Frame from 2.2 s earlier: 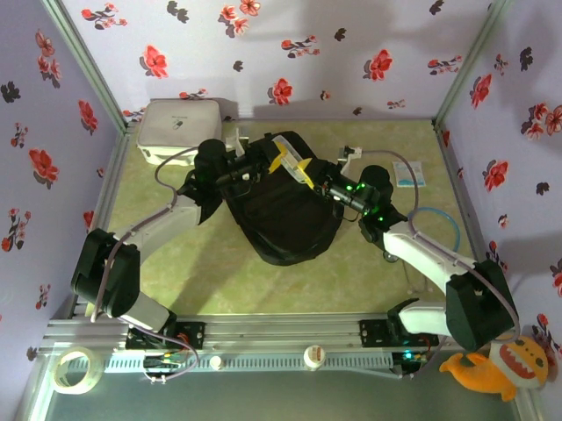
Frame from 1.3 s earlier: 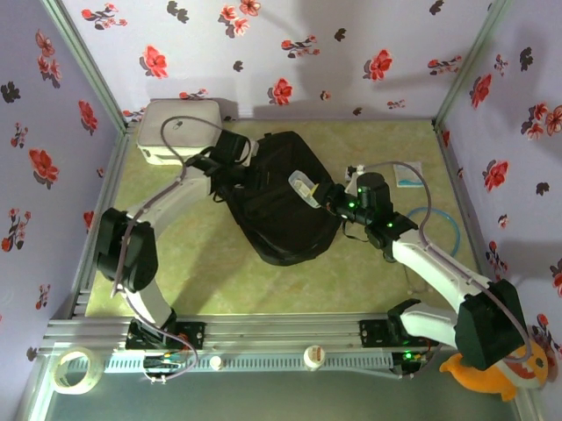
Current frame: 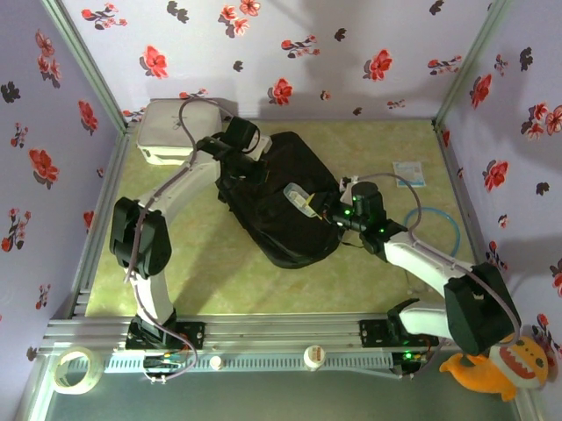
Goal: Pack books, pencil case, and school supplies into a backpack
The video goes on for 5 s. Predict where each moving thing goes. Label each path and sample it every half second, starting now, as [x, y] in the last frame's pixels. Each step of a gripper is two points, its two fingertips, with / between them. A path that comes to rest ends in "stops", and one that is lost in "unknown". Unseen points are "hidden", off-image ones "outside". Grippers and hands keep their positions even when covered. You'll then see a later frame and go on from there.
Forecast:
clear plastic pencil case: [300, 200] [292, 197] [290, 195] [289, 194] [289, 191] [288, 190] [288, 190] [289, 188] [290, 185] hidden hidden
left gripper: [267, 174]/[262, 184] [269, 174]/[264, 184] [263, 173]/[260, 184] [261, 173]/[258, 184] [261, 171]/[260, 183] [255, 171]/[256, 183] [228, 182]/[235, 198] [227, 197]/[235, 210] [238, 200]/[243, 210] [243, 202]/[246, 211] [243, 203]/[247, 211]
right gripper: [305, 203]/[312, 196] [293, 196]/[301, 189] [286, 191]/[294, 183] [284, 194]/[292, 185] [283, 194]/[290, 184] [285, 195]/[290, 184] [280, 200]/[282, 189] [283, 189]/[286, 179] [286, 182]/[291, 173] [286, 180]/[291, 171] [283, 180]/[288, 171]

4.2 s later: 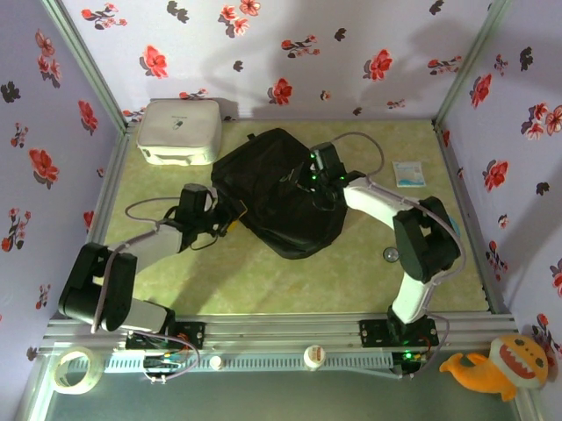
right gripper: [288, 180]/[293, 170] [285, 180]/[290, 171] [281, 180]/[286, 171] [277, 182]/[283, 173] [274, 185]/[279, 175] [279, 175]/[284, 165] [284, 176]/[287, 165] [256, 203]/[247, 189] [257, 202]/[249, 191] [258, 202]/[251, 193] [266, 192]/[260, 179]

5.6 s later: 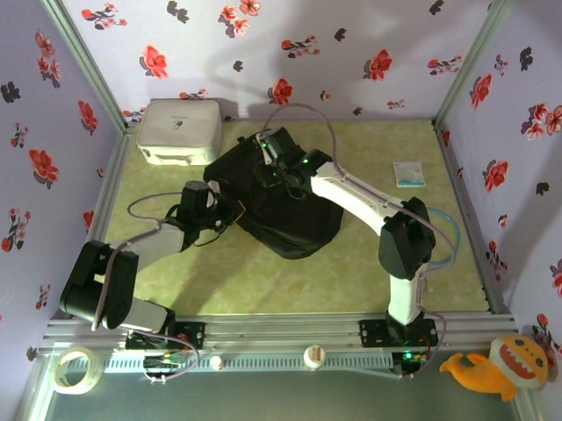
black backpack: [276, 192] [275, 193] [274, 193] [274, 193] [275, 194] [280, 200] [296, 206] [305, 209] [306, 209] stops
left gripper: [241, 202]/[245, 210] [241, 202]/[245, 210] [240, 202]/[245, 210] [240, 201]/[245, 209] [239, 203]/[244, 211] [241, 207]/[245, 216] [252, 200]/[254, 209] [265, 194]/[266, 204] [272, 204]/[273, 214] [272, 198]/[273, 208] [224, 185]/[201, 188]
right gripper: [265, 187]/[258, 175] [260, 193]/[256, 185] [259, 198]/[256, 192] [272, 193]/[270, 188] [283, 182]/[282, 177] [297, 183]/[297, 178] [314, 198]/[315, 192] [320, 198]/[322, 193] [320, 195]/[321, 189] [327, 189]/[328, 184] [366, 188]/[399, 199]

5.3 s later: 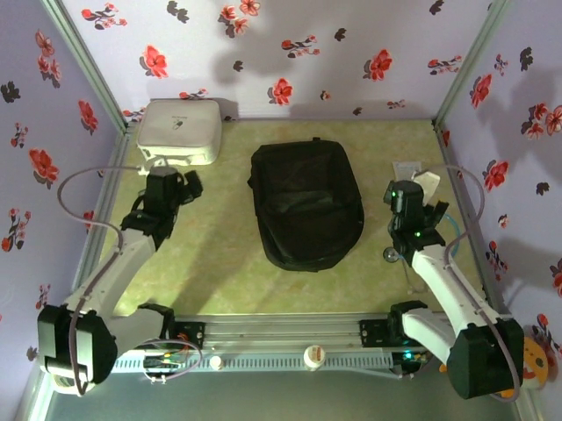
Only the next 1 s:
left gripper: [195, 177]/[158, 175] [181, 204]/[134, 217] [186, 199]/[142, 204]
right gripper: [390, 187]/[441, 208] [383, 201]/[431, 218] [376, 196]/[420, 206]

